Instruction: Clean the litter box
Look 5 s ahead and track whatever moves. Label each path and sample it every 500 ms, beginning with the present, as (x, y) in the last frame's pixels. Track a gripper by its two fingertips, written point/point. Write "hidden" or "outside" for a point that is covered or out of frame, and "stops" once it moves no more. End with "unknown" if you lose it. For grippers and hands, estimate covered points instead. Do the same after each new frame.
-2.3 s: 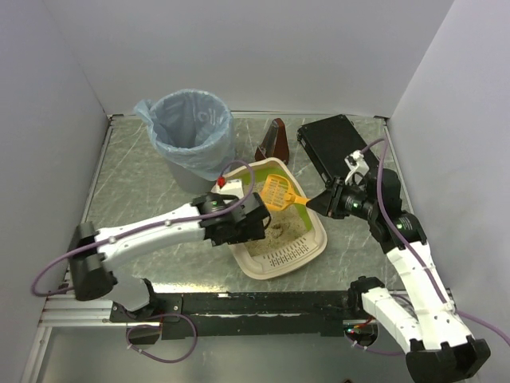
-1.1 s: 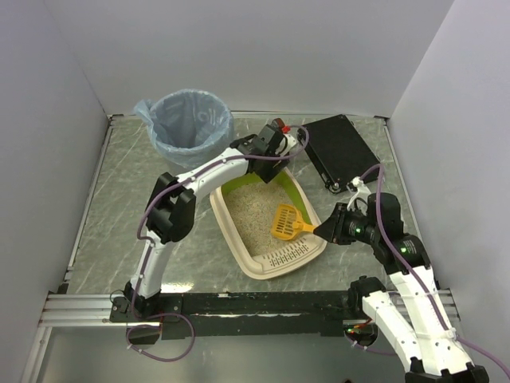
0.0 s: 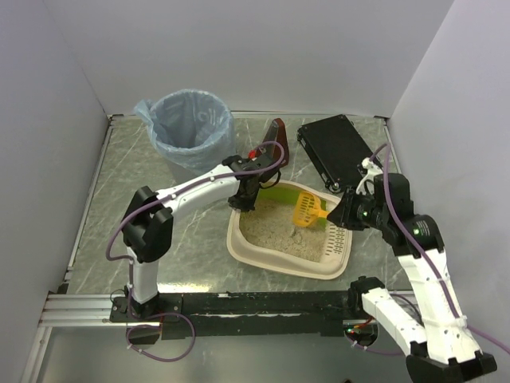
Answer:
beige and green litter box: (288, 229) (288, 230) (286, 227) (286, 225) (285, 225) (285, 225) (283, 223) (281, 222) (283, 222) (276, 221) (276, 221)
orange slotted scoop: (315, 211) (322, 213) (325, 211) (318, 213) (309, 218) (300, 227) (286, 222) (273, 214) (278, 210) (281, 201) (286, 200)
grey litter clumps: (292, 233) (292, 234) (292, 230) (290, 229) (288, 229) (282, 229) (266, 221) (251, 213) (256, 209) (258, 198) (265, 195)
robot's left gripper: (237, 209)/(240, 210) (236, 210)/(240, 211) (234, 200)/(238, 202) (237, 200)/(240, 201) (235, 203)/(238, 204) (235, 204)/(238, 205) (236, 206)/(240, 207) (231, 205)/(234, 205) (229, 204)/(233, 205) (222, 207)/(226, 208) (221, 208)/(225, 209)
robot's right gripper: (328, 216)/(333, 217) (329, 215)/(334, 215) (332, 214)/(337, 213) (320, 208)/(326, 207) (310, 214)/(315, 214) (310, 226)/(314, 227) (288, 223)/(291, 225) (279, 214)/(281, 215) (290, 208)/(292, 210) (298, 203)/(299, 204) (311, 205)/(311, 207)

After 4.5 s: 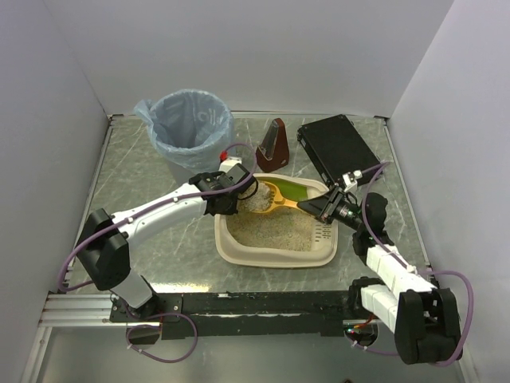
orange slotted scoop: (280, 201) (286, 200) (289, 199) (292, 196) (292, 192) (293, 193) (295, 183) (289, 193) (284, 199) stops
grey litter clumps: (258, 198) (265, 195) (268, 193) (272, 189) (273, 188) (273, 188) (279, 178) (273, 190) (268, 199) (266, 201) (270, 199)
robot's right gripper: (298, 203)/(299, 204) (311, 205)/(311, 207) (316, 202)/(315, 204) (321, 200)/(319, 202) (322, 199)/(322, 199) (322, 200)/(321, 202) (325, 192)/(323, 195) (322, 200)/(321, 201) (316, 206)/(316, 206) stops

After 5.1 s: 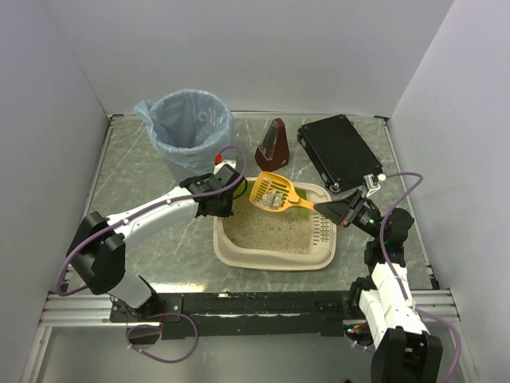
orange slotted scoop: (284, 197) (283, 200) (283, 200) (283, 203) (284, 206) (282, 208) (278, 207) (273, 188) (249, 142) (210, 109) (209, 113)
grey litter clumps: (271, 199) (269, 203) (269, 203) (269, 205) (267, 209) (265, 209) (261, 208) (255, 189) (229, 145) (192, 117) (188, 136)
robot's left gripper: (222, 211)/(225, 211) (221, 211)/(225, 211) (221, 211)/(226, 212) (222, 197)/(245, 196) (218, 194)/(246, 192) (215, 197)/(243, 194) (209, 204)/(237, 200) (194, 207)/(221, 200) (184, 207)/(212, 199) (177, 221)/(204, 210) (182, 228)/(207, 217)
robot's right gripper: (315, 204)/(315, 205) (312, 207)/(313, 208) (312, 206)/(312, 207) (312, 204)/(312, 206) (311, 210)/(311, 212) (311, 211)/(310, 214) (308, 209)/(308, 212) (305, 193)/(305, 195) (281, 138)/(281, 141) (228, 106)/(231, 108) (221, 126)/(224, 122)

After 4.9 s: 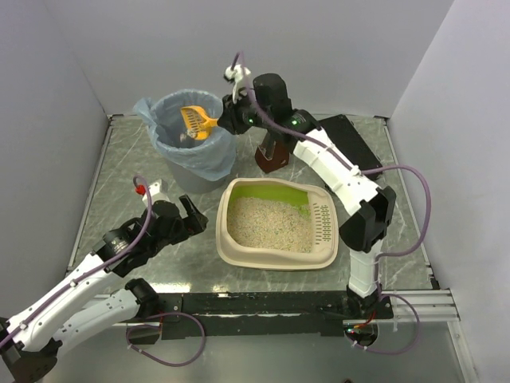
beige and green litter box: (277, 224) (277, 224) (277, 224) (277, 227) (279, 222) (279, 218) (278, 215) (278, 213) (279, 212) (279, 216) (279, 220)
orange slotted scoop: (206, 122) (220, 86) (291, 129) (307, 168) (306, 196) (305, 200) (305, 204) (303, 204) (302, 203) (300, 210) (298, 217)
robot's left gripper: (181, 229)/(206, 219) (195, 220)/(220, 211) (215, 211)/(239, 208) (229, 204)/(231, 205) (241, 179)/(243, 181) (249, 165)/(251, 168) (250, 143)/(262, 164) (248, 156)/(278, 164) (231, 217)/(258, 206) (234, 223)/(243, 220) (230, 213)/(233, 214)
robot's right gripper: (217, 123)/(221, 120) (233, 95)/(238, 91) (314, 143)/(318, 143) (325, 189)/(329, 190) (322, 206)/(326, 206) (322, 214)/(326, 214) (320, 211)/(324, 210) (321, 213)/(325, 213) (317, 213)/(321, 213) (315, 216)/(319, 216) (312, 222)/(316, 222)

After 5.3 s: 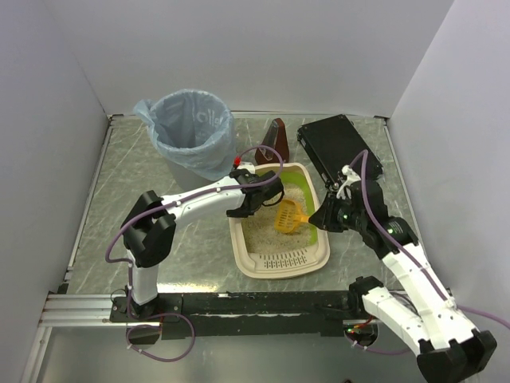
beige and green litter box: (278, 221) (279, 221) (280, 221) (280, 222) (280, 223) (279, 226) (277, 233) stops
orange slotted scoop: (297, 218) (293, 225) (274, 210) (286, 202) (297, 206) (284, 224) (270, 231) (288, 198) (305, 208) (299, 216) (278, 217)
robot's right gripper: (310, 220)/(314, 220) (305, 222)/(309, 223) (285, 209)/(287, 212) (294, 191)/(297, 194) (311, 201)/(315, 202) (291, 221)/(294, 219) (282, 234)/(285, 231) (295, 193)/(300, 192) (313, 203)/(317, 201) (296, 210)/(300, 208) (285, 203)/(289, 201)

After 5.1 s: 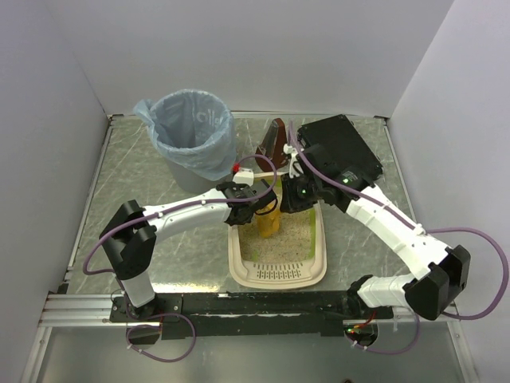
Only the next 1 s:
orange slotted scoop: (274, 217) (281, 224) (284, 227)
robot's left gripper: (230, 216)/(234, 217) (224, 205)/(253, 202) (189, 204)/(217, 191)
robot's right gripper: (282, 209)/(286, 208) (291, 196)/(319, 195) (360, 173)/(388, 188)

